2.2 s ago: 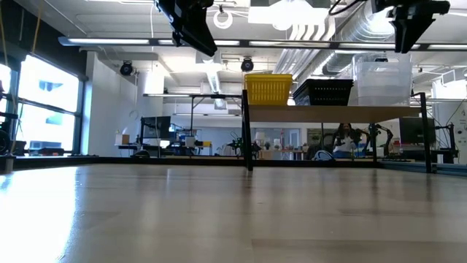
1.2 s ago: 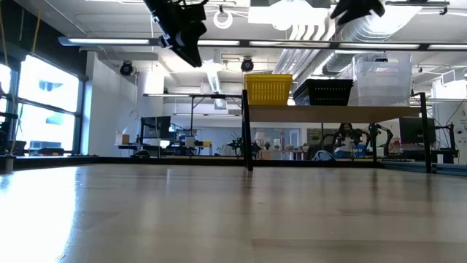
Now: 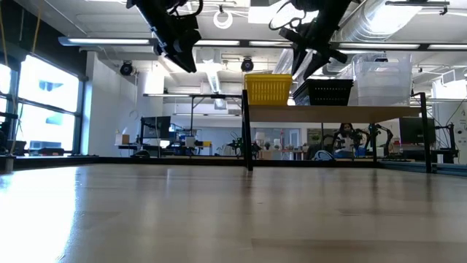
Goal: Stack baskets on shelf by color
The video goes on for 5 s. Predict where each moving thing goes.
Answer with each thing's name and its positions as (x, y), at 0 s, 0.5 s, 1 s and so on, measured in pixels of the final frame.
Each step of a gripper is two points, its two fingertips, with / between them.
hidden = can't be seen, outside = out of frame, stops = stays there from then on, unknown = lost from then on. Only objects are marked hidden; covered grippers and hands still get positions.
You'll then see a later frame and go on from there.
robot's right gripper: (292, 76)/(302, 79) (293, 85)/(303, 88) (288, 84)/(298, 88) (287, 83)/(296, 87) (287, 83)/(297, 87) (288, 82)/(298, 86) (272, 51)/(281, 57) (263, 71)/(273, 76) (273, 78)/(283, 82) (274, 77)/(284, 81) (283, 43)/(292, 47)

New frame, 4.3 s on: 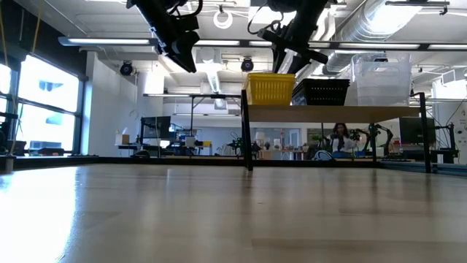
robot's left gripper: (191, 71)/(194, 71) (194, 71)/(198, 70) (205, 62)/(209, 58) (177, 37)/(179, 29) (140, 28)/(137, 16) (128, 59)/(123, 48) (124, 83)/(119, 75) (123, 87)/(117, 80) stops
robot's right gripper: (274, 78)/(284, 82) (278, 60)/(287, 64) (288, 24)/(294, 28) (291, 18)/(294, 23) outside/(287, 10) outside outside (357, 15)/(354, 28) (359, 56)/(355, 68) (370, 68)/(364, 79) (373, 69)/(366, 80)

